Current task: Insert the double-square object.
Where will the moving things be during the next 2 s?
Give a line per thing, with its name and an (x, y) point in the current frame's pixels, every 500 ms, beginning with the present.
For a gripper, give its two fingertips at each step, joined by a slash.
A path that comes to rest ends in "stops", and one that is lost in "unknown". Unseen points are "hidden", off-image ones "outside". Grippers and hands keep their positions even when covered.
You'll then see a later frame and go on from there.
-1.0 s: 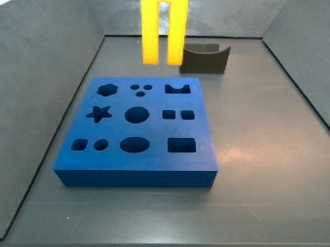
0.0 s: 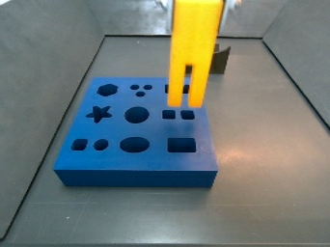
yellow double-square peg: (192, 51) (190, 60) (187, 68) (181, 74) (177, 77)
robot gripper: (169, 32)/(220, 35) (167, 43)/(216, 45) (165, 52)/(212, 54) (159, 60)/(205, 61) (156, 64)/(201, 65)

